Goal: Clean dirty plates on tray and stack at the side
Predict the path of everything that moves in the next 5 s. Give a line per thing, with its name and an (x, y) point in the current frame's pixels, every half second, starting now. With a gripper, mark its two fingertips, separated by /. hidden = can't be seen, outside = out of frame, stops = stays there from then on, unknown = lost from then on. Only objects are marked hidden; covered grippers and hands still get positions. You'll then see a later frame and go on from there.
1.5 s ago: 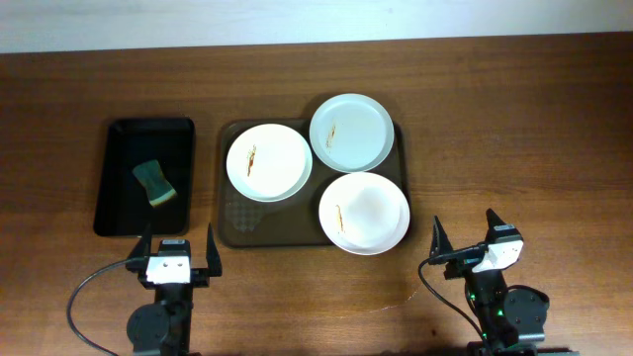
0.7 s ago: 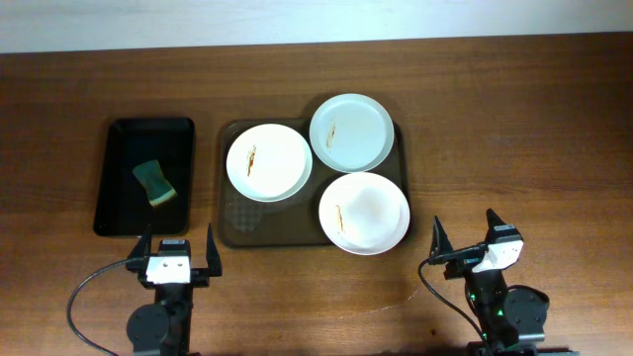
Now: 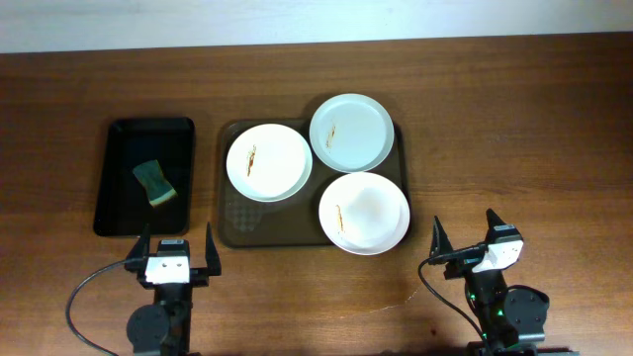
robot's left gripper: (146, 226)/(203, 224) (141, 224)/(199, 221) (143, 206)/(206, 214) (148, 160)/(209, 170) (183, 142)/(232, 150) (160, 165)/(208, 156) (134, 159)/(183, 142) (116, 154)/(166, 136) (122, 160)/(170, 142) (125, 170)/(173, 152) (133, 179)/(160, 166)
robot's right gripper: (436, 218)/(486, 211) (435, 216)/(485, 207) (442, 224)/(496, 211) (438, 194)/(491, 180) (420, 164)/(467, 157) (345, 136)/(384, 136) (340, 120)/(375, 122) (315, 145)/(329, 146) (306, 159)/(317, 160) (307, 167)/(307, 167) (305, 172)/(305, 172)

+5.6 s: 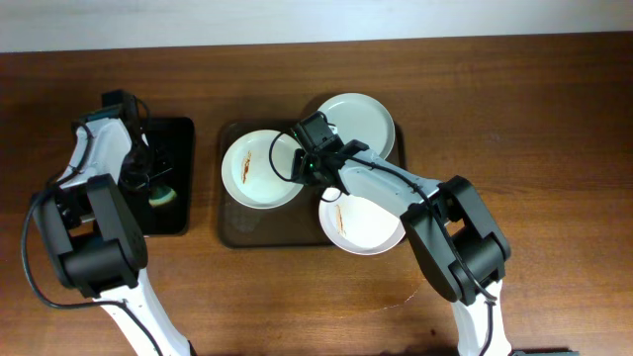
green and yellow sponge: (157, 185) (201, 150) (246, 159) (250, 170) (243, 156) (245, 156) (257, 178) (253, 170) (231, 148) (230, 144) (230, 141)
white plate: (264, 169) (264, 169) (263, 172) (263, 176) (262, 176) (262, 175) (263, 179) (262, 178) (260, 175) (305, 163) (302, 142)
robot's left gripper: (157, 183)/(157, 183) (198, 148)/(198, 148) (244, 158)/(244, 158) (252, 161)/(252, 161) (245, 173)/(245, 173) (243, 149)/(243, 149) (259, 180)/(259, 180) (257, 187)/(257, 187) (231, 146)/(231, 146) (229, 142)/(229, 142) (229, 139)/(229, 139)
robot's right gripper: (305, 172)/(305, 172) (304, 172)/(304, 172) (305, 173)/(305, 173) (305, 174)/(305, 174) (304, 174)/(304, 174) (303, 174)/(303, 174) (302, 175)/(303, 175) (302, 176)/(302, 176) (299, 177)/(301, 177) (353, 159)/(353, 159) (336, 144)/(336, 144)

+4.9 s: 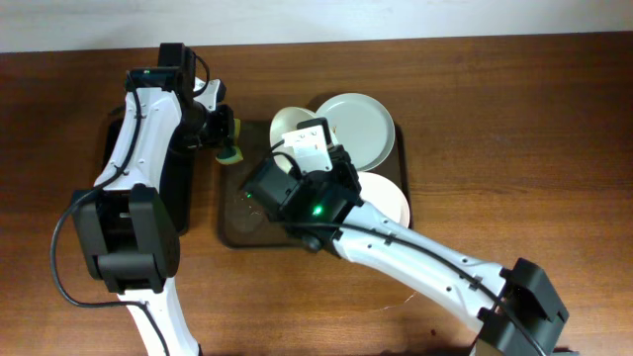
green and yellow sponge: (230, 141) (229, 140) (229, 140) (229, 140) (229, 140) (229, 140) (229, 140) (231, 143) (240, 156) (249, 170) (260, 190)
white plate: (301, 144) (306, 132) (405, 133) (435, 142) (464, 151) (488, 158) stops
pale pink plate: (364, 213) (364, 213) (364, 213) (364, 213) (364, 213) (364, 213) (328, 220) (285, 201) (283, 197) stops
robot's left gripper: (229, 139)/(229, 139) (229, 138)/(229, 138) (228, 138)/(228, 138) (228, 138)/(228, 138) (228, 138)/(228, 138) (228, 138)/(228, 138) (227, 137)/(227, 137) (227, 137)/(227, 137) (227, 148)/(227, 148) (257, 153)/(257, 153) (257, 190)/(257, 190)
robot's right gripper: (341, 148)/(341, 148) (332, 144)/(332, 144) (458, 141)/(459, 141) (526, 179)/(531, 184) (443, 151)/(472, 165) (398, 216)/(414, 219) (363, 223)/(363, 223) (318, 199)/(336, 204) (320, 196)/(322, 197) stops

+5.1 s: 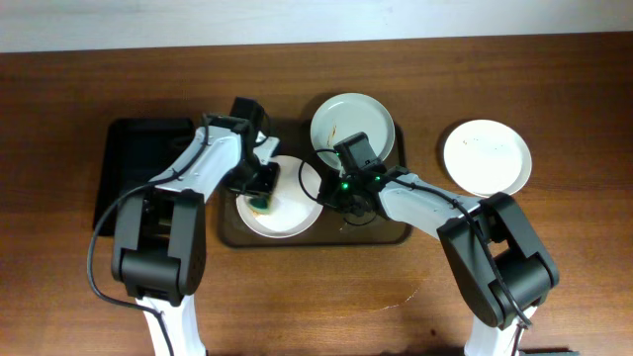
green and yellow sponge: (262, 193) (259, 173) (266, 162) (272, 166) (247, 130) (242, 135) (239, 137) stops
pale pink plate: (280, 197) (280, 180) (283, 172) (283, 185) (301, 200) (341, 175) (344, 153) (450, 147) (485, 157) stops
pale blue plate: (352, 133) (352, 133) (358, 132) (358, 132) (358, 132) (358, 132) (358, 132) (358, 132) (358, 132) (358, 132) (352, 148)
robot's left gripper: (266, 194)/(266, 194) (238, 189)/(238, 189) (270, 164)/(270, 164) (273, 156)/(273, 156) (247, 129)/(247, 129) (241, 133)/(241, 133) (239, 135)/(239, 135) stops
robot's right gripper: (321, 198)/(322, 198) (315, 200)/(315, 200) (320, 193)/(320, 193) (321, 194)/(322, 194) (345, 205)/(345, 205) (385, 176)/(385, 176) (377, 165)/(377, 165) (493, 160)/(494, 161) (515, 155)/(538, 177) (393, 134)/(407, 140) (387, 163)/(394, 167)

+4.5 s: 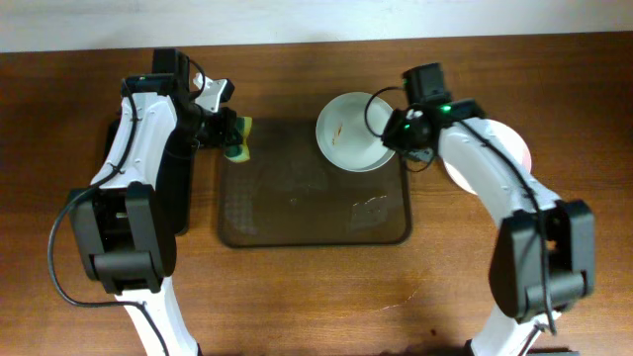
green and yellow sponge: (238, 139) (238, 141) (237, 142) (237, 142) (237, 142) (237, 142) (237, 142) (249, 143) (282, 177) (292, 182) (303, 188)
pale blue plate: (358, 132) (352, 149) (340, 164) (328, 170) (327, 169) (327, 169) (322, 170) (300, 179) stops
robot's left gripper: (238, 137)/(238, 137) (239, 140)/(239, 140) (238, 140)/(238, 140) (238, 140)/(238, 140) (238, 140)/(238, 140) (238, 140)/(238, 140) (238, 140)/(238, 140) (247, 141)/(247, 141) (283, 177)/(283, 177) (293, 169)/(293, 169) (302, 187)/(302, 187)
robot's right gripper: (390, 139)/(402, 144) (388, 164)/(394, 167) (363, 192)/(370, 193) (355, 198)/(363, 199) (357, 184)/(366, 185) (362, 156)/(374, 158) (355, 174)/(363, 176) (340, 186)/(340, 186) stops

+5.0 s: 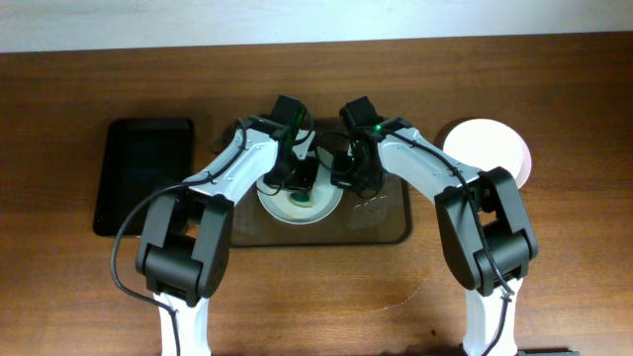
green and yellow sponge: (303, 188) (288, 162) (257, 132) (240, 124) (237, 126) (219, 140) (198, 156) (176, 172) stops
pale blue plate: (300, 183) (288, 187) (308, 171) (337, 155) (353, 150) (393, 151) (439, 154) (486, 156) stops
robot's left gripper: (302, 187)/(302, 187) (259, 175)/(259, 175) (249, 118)/(249, 118) (240, 122)/(240, 122) (238, 124)/(238, 124) (214, 136)/(214, 136) (155, 154)/(155, 154) (128, 144)/(173, 134) (171, 107)/(224, 103) stops
robot's right gripper: (340, 186)/(340, 186) (335, 187)/(335, 187) (339, 180)/(339, 180) (380, 134)/(381, 134) (384, 141)/(384, 141) (535, 160)/(535, 160) (495, 158)/(531, 189) (508, 115)/(555, 147) (532, 184)/(594, 216) (492, 183)/(561, 185) (443, 208)/(496, 203)

